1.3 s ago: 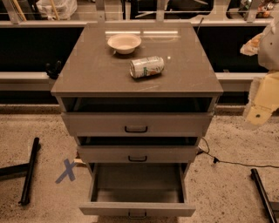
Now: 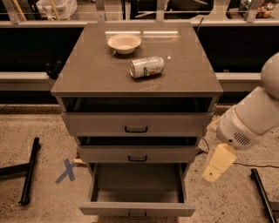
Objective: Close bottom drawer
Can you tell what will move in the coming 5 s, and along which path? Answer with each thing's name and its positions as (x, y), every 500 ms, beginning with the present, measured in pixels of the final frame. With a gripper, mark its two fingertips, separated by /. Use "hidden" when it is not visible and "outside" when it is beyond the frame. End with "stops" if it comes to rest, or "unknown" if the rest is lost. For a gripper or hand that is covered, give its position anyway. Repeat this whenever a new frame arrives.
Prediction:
robot gripper with yellow fingers: (205, 183)/(204, 172) (204, 185)/(203, 174) (201, 189)/(200, 179) (194, 208)/(193, 199) (190, 219)/(189, 211) (183, 221)/(182, 218) (182, 221)/(181, 221) (178, 221)/(177, 221) (175, 221)/(174, 221) (172, 221)/(172, 219) (171, 221)/(170, 218)

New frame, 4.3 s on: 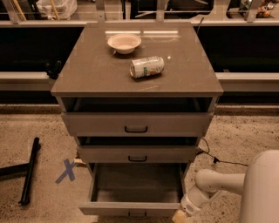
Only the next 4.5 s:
gray drawer with black handle: (137, 190) (137, 188) (137, 187) (137, 186) (137, 186) (137, 179) (138, 173) (138, 169) stops
robot gripper with yellow fingers: (173, 221)/(172, 219) (171, 221)/(170, 218) (169, 221)/(168, 218) (168, 221)/(167, 217) (167, 219)/(166, 214) (166, 213)/(165, 208) (165, 206)/(163, 201) (164, 199)/(163, 194) (164, 190)/(163, 186) (164, 185)/(163, 181)

